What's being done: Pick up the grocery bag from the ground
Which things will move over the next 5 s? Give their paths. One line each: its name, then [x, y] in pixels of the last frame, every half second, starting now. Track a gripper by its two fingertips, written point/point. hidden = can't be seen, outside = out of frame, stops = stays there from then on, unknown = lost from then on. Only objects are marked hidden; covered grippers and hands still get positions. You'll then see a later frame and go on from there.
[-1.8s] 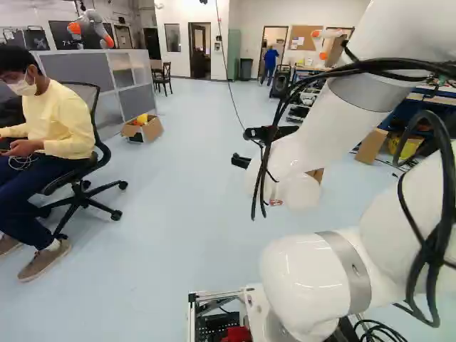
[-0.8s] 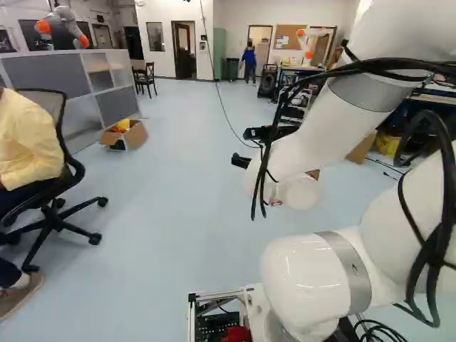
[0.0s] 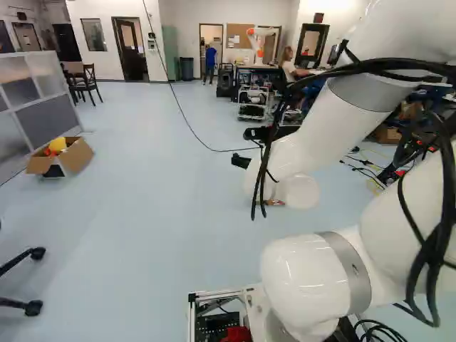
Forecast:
brown paper grocery bag: [274, 190] [263, 196] [252, 203] [253, 209] [255, 214] [256, 219] stops
robot's right gripper: [235, 156]/[266, 154] [235, 156]/[266, 154] [235, 156]/[266, 154] [235, 156]/[266, 154] [233, 150]/[263, 149] [232, 145]/[260, 144] [235, 142]/[262, 143] [238, 145]/[263, 148] [239, 150]/[263, 154] [241, 154]/[263, 161] [246, 160]/[266, 168]

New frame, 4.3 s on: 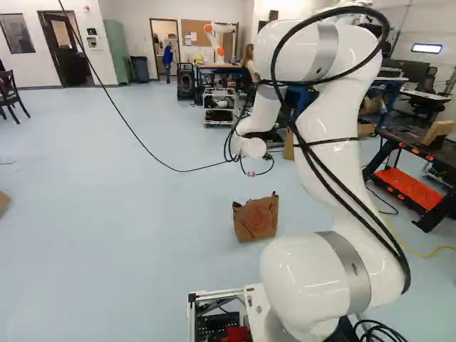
robot's right gripper: [240, 152]/[262, 158] [244, 157]/[265, 165] [248, 163]/[267, 173] [252, 169]/[268, 181] [253, 175]/[267, 188] [252, 180]/[264, 195] [251, 186]/[261, 202] [253, 192]/[262, 208] [253, 196]/[262, 213] [253, 200]/[262, 216] [256, 208]/[257, 212]

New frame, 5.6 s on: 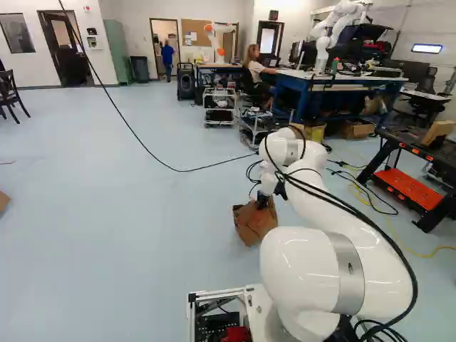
brown paper grocery bag: [256, 221] [257, 223] [261, 227] [263, 230] [265, 234] [267, 238] [267, 242] [267, 246] [267, 249] [269, 237] [271, 224]
robot's right gripper: [258, 210]/[258, 211] [259, 213]/[260, 213] [263, 215]/[264, 215] [266, 216]/[266, 217] [267, 218]/[268, 219] [268, 221]/[269, 221] [270, 224]/[271, 225] [269, 229]/[270, 229] [269, 229]/[270, 230] [270, 221]/[271, 222] [269, 205]/[270, 206]

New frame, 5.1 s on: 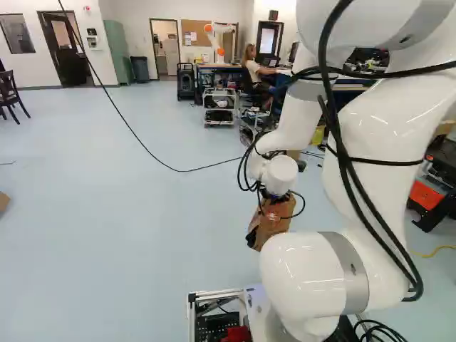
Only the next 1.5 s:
brown paper grocery bag: [271, 222] [264, 199] [258, 178] [255, 167]
robot's right gripper: [268, 201]/[269, 202] [262, 179]/[263, 179] [255, 164]/[256, 164] [250, 156]/[251, 156]

